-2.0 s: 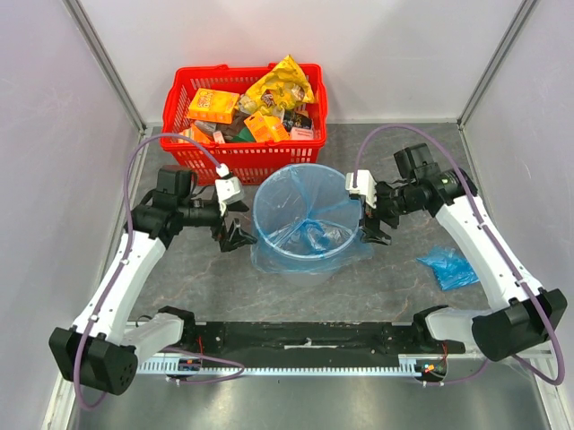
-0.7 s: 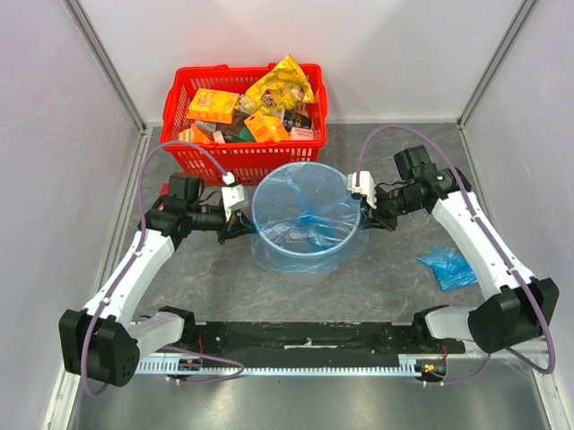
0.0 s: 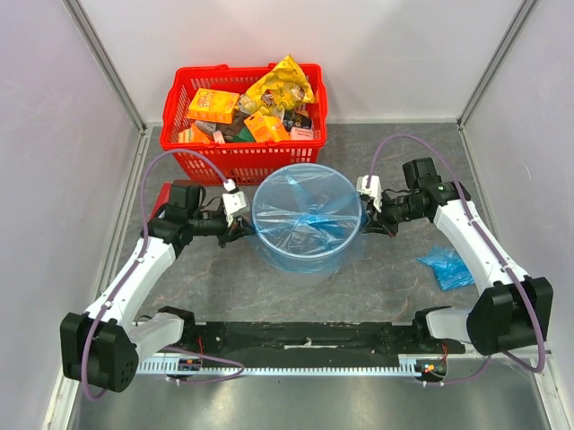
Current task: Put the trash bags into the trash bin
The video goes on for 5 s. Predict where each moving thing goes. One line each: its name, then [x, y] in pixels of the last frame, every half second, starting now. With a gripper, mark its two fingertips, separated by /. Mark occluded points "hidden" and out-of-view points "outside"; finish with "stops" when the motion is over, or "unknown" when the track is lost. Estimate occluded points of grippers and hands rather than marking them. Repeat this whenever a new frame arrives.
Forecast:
robot's left gripper: [255, 231]/[255, 231] [253, 234]/[253, 234] [250, 238]/[250, 238] [249, 243]/[249, 243] [248, 247]/[248, 247] [246, 255]/[246, 255] [246, 261]/[246, 261] [245, 261]/[245, 261] [245, 260]/[245, 260] [244, 259]/[244, 259] [238, 249]/[244, 262]
robot's right gripper: [361, 230]/[361, 230] [360, 231]/[360, 231] [360, 230]/[360, 230] [362, 236]/[362, 236] [366, 242]/[366, 242] [367, 244]/[367, 244] [367, 247]/[367, 247] [367, 248]/[367, 248] [368, 247]/[368, 247] [369, 249]/[369, 249] [371, 244]/[374, 240]

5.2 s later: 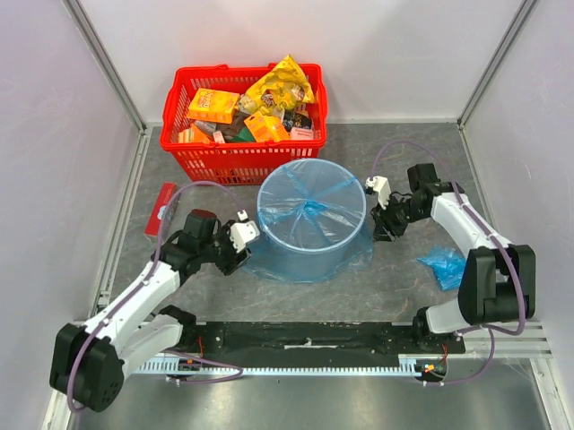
robot's left gripper: [237, 245]/[246, 261] [233, 200]/[244, 221] [284, 175]/[292, 198] [313, 199]/[319, 221] [314, 207]/[320, 228] [312, 213]/[317, 234] [316, 198]/[322, 222] [317, 178]/[324, 205] [324, 156]/[333, 183] [311, 148]/[316, 177] [331, 158]/[333, 184]
robot's right gripper: [371, 239]/[375, 232] [375, 232]/[384, 218] [383, 211]/[399, 199] [385, 205]/[404, 194] stops

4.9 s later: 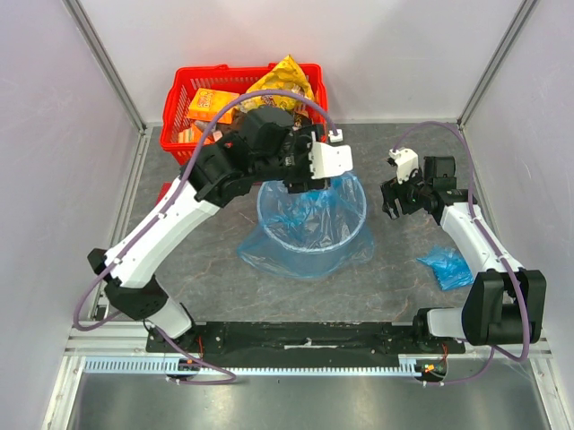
robot's left gripper: [318, 147]/[322, 176] [329, 196]/[329, 217] [327, 210]/[328, 229] [322, 220]/[323, 240] [328, 196]/[330, 221] [322, 165]/[328, 193] [296, 158]/[304, 187] [297, 193]/[301, 218] [302, 210]/[303, 233] [298, 220]/[299, 242] [298, 192]/[302, 219]
robot's right gripper: [384, 208]/[404, 197] [383, 209]/[403, 198] [383, 210]/[403, 199] [383, 211]/[402, 200] [382, 213]/[402, 201] [381, 214]/[401, 202] [381, 214]/[401, 202] [381, 215]/[401, 203] stops

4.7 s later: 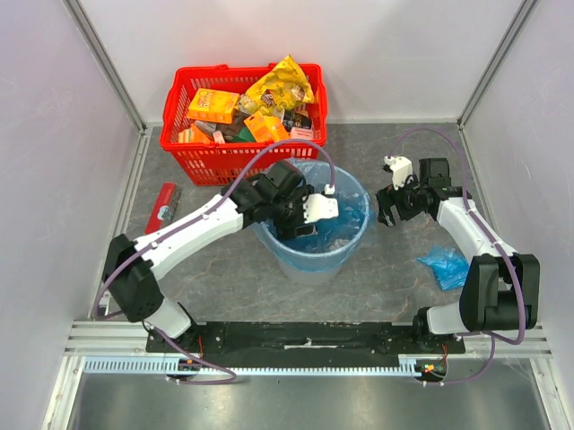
robot's left gripper: [298, 210]/[300, 234] [301, 182]/[306, 210] [332, 182]/[336, 209] [328, 219]/[330, 243] [328, 218]/[330, 242] [327, 201]/[331, 230] [319, 173]/[327, 203] [285, 121]/[304, 152] [241, 121]/[265, 149] [241, 126]/[264, 155] [247, 134]/[268, 162]
robot's right gripper: [380, 219]/[400, 207] [380, 219]/[401, 207] [379, 220]/[401, 207] [379, 218]/[401, 205] [390, 203]/[415, 190] [389, 203]/[414, 189] [384, 201]/[407, 185] [362, 157]/[381, 129] [326, 185]/[334, 156] [328, 170]/[329, 166] [329, 166]/[329, 166]

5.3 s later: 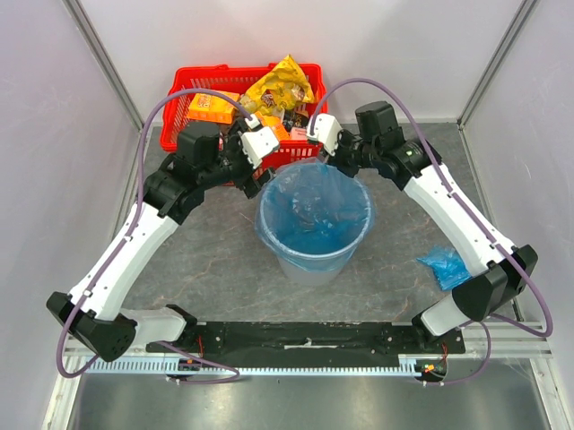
robot's left gripper: [257, 147]/[274, 175] [274, 160]/[287, 190] [312, 180]/[318, 211] [321, 194]/[324, 223] [321, 218]/[321, 244] [315, 226]/[315, 251] [317, 217]/[317, 245] [316, 195]/[319, 226] [310, 162]/[320, 197] [238, 114]/[266, 142] [181, 124]/[215, 136]
robot's right gripper: [328, 161]/[328, 161] [332, 154]/[332, 154] [339, 154]/[339, 154] [337, 162]/[337, 162] [336, 165]/[336, 164] [336, 168]/[337, 167] [335, 172]/[340, 162] [337, 169]/[349, 149] [351, 152]/[369, 128] [374, 141]/[401, 116] [411, 142]/[450, 128]

